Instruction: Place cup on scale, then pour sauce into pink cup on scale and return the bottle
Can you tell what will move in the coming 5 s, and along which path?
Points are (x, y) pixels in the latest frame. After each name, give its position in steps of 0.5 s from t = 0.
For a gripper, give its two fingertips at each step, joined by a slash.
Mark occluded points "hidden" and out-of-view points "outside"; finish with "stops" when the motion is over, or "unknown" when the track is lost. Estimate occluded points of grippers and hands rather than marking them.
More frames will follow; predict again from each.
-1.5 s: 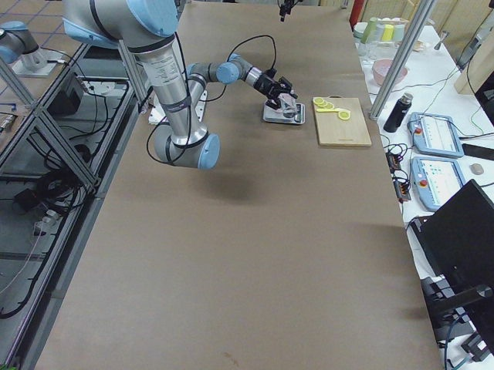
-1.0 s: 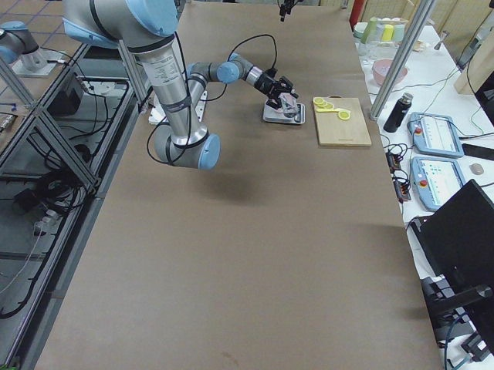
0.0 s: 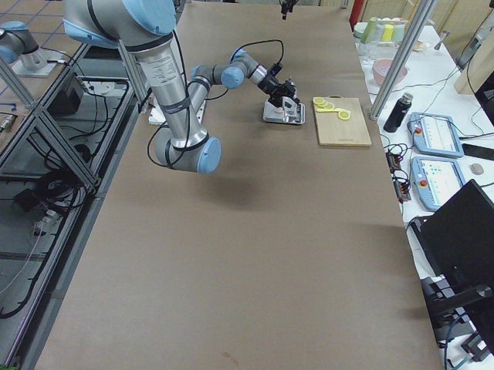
clear glass sauce bottle with metal spout: (289, 107) (286, 110) (283, 113) (279, 117) (277, 123) (275, 130) (275, 136) (274, 142) (275, 146) (276, 150) (276, 154)
robot's left gripper: (286, 19)/(281, 26) (287, 17)/(282, 23) (289, 15)/(284, 21) (293, 13)/(287, 19) stops
robot's right gripper: (291, 111)/(298, 104) (287, 112)/(296, 109) (284, 115)/(292, 116) (280, 121)/(288, 124) (277, 125)/(286, 130) (275, 130)/(283, 137) (275, 139)/(282, 147) (275, 141)/(282, 150) (276, 144)/(283, 153) (277, 150)/(284, 159) (277, 152)/(283, 162)

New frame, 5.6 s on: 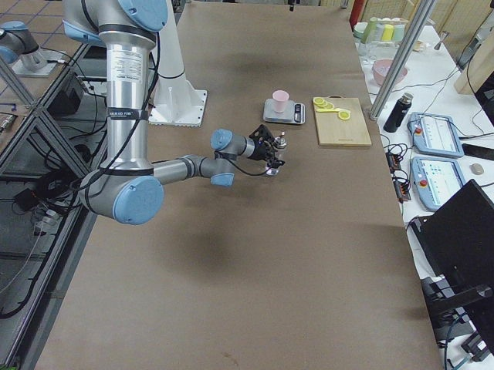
robot's right gripper: (277, 154)/(284, 164) (277, 155)/(284, 164) (277, 157)/(283, 167) (277, 155)/(284, 165) (276, 154)/(283, 165) (275, 157)/(282, 168) (275, 158)/(282, 169) (273, 156)/(282, 170) (271, 156)/(280, 170) (268, 158)/(276, 173) (263, 161)/(272, 177)

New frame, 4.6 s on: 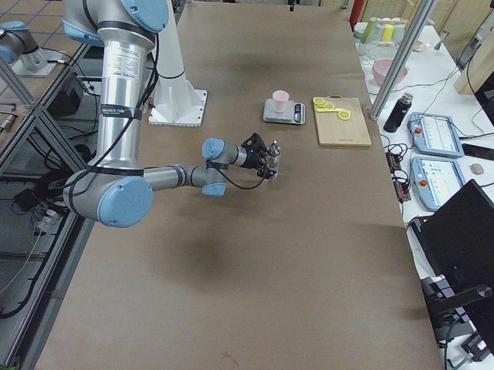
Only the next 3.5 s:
robot's left gripper: (294, 12)/(288, 18) (294, 12)/(288, 18) (294, 12)/(288, 18) (294, 12)/(288, 18) (293, 12)/(287, 18) (294, 8)/(288, 15) outside/(290, 5) outside
robot's right gripper: (267, 158)/(275, 173) (262, 163)/(270, 178) (254, 167)/(262, 183) (249, 183)/(257, 200) (265, 193)/(270, 214) (285, 199)/(289, 220) (292, 213)/(298, 236) (297, 223)/(300, 249)

